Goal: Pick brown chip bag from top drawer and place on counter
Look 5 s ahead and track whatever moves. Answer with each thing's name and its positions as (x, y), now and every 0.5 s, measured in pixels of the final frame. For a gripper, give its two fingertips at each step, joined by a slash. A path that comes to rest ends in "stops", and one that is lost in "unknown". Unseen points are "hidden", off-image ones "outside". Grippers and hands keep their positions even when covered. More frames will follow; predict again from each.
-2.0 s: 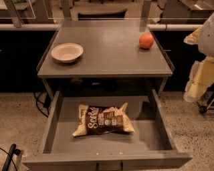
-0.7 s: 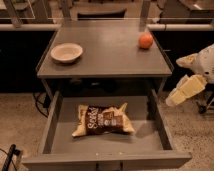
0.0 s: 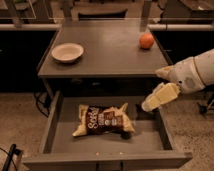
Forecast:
robot gripper: (145, 108)/(157, 72) (141, 112)/(154, 74) (133, 128)/(147, 85) (126, 139)/(142, 93) (123, 138)/(140, 93) (120, 134)/(136, 91) (117, 130)/(132, 90) (117, 132)/(130, 93) (115, 133)/(126, 95) (112, 136)/(123, 98) (109, 144)/(120, 105)

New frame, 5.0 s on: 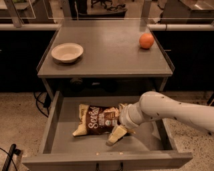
brown chip bag: (103, 120) (103, 121) (103, 122) (102, 123) (102, 123) (102, 123) (102, 123) (101, 121) (101, 121) (103, 123) (108, 113)
robot gripper: (109, 144)/(120, 105) (110, 144)/(120, 110) (110, 144)/(120, 112) (110, 145)/(120, 113) (110, 145)/(120, 113) (110, 138)/(119, 114) (110, 134)/(118, 115) (110, 132)/(118, 116) (110, 131)/(118, 116) (115, 128)/(121, 113) (122, 119)/(128, 102)

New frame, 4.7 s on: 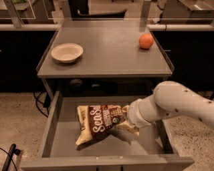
brown chip bag: (104, 121) (110, 109) (114, 96) (117, 85) (113, 73) (108, 61) (105, 53) (116, 40) (125, 29) (117, 37) (114, 44)
robot gripper: (117, 126)/(122, 111) (125, 115)/(131, 98) (131, 103)/(137, 84) (134, 92)/(141, 72) (129, 79)/(134, 60) (122, 65)/(126, 48) (116, 57)/(120, 41) (127, 45)/(132, 30) (135, 35)/(142, 21) (129, 42)/(134, 26) (128, 46)/(129, 26)

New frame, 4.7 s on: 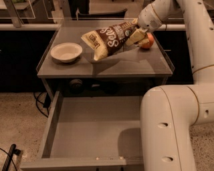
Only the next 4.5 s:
brown chip bag: (114, 39) (113, 46) (112, 52) (112, 57) stops
robot gripper: (127, 44)/(131, 27) (128, 47)/(128, 25) (128, 51)/(124, 23) (128, 53)/(122, 21) stops

